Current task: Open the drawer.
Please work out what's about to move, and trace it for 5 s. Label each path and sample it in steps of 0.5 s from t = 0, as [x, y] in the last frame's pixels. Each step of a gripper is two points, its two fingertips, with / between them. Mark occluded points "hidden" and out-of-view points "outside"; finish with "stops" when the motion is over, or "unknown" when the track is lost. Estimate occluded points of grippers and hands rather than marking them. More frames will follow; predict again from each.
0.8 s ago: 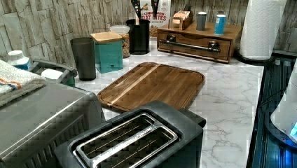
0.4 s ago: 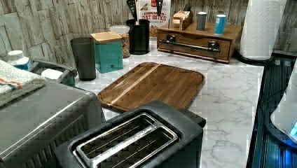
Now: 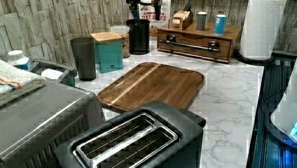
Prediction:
wooden drawer with metal handle: [198, 41] [198, 41] [198, 41] [198, 41] [198, 41] [198, 41] [198, 41] [198, 41] [197, 42] [192, 46] [186, 53]
black robot gripper: [138, 25]/[158, 20] [152, 27]/[166, 22] [167, 24]/[179, 19] [174, 28]/[184, 23] [177, 33]/[186, 27] [173, 42]/[182, 34] [175, 57]/[184, 47] [176, 59]/[185, 49] [171, 60]/[182, 50] [162, 64]/[175, 54] [155, 74]/[168, 63]

